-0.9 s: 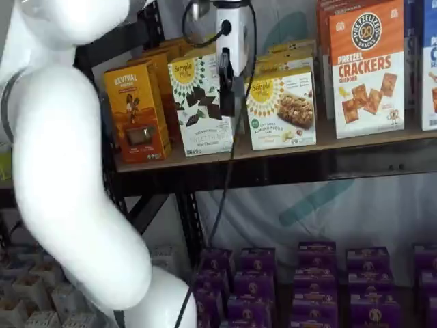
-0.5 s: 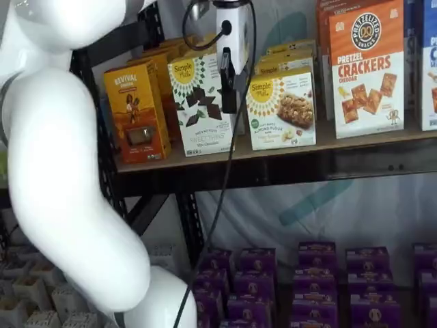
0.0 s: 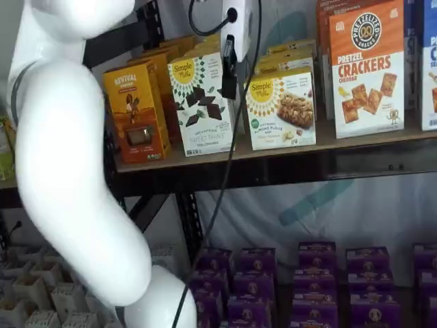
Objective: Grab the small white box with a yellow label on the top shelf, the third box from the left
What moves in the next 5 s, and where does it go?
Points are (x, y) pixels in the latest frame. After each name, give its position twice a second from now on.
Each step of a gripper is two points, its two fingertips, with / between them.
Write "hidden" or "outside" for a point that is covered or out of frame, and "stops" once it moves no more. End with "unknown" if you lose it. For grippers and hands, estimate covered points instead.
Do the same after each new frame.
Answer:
white and yellow almond flour bar box: (281, 109) (281, 109) (281, 109) (281, 109) (281, 109) (281, 109) (281, 109) (280, 109) (279, 110) (276, 113) (272, 117)
gripper: (229, 97)/(239, 77) (244, 91)/(252, 62) (261, 94)/(267, 69) (264, 101)/(269, 80) (263, 106)/(268, 88) (263, 106)/(269, 89) (265, 104)/(269, 91) (265, 106)/(269, 93) (264, 109)/(267, 99) (264, 108)/(266, 102) (258, 109)/(260, 103)

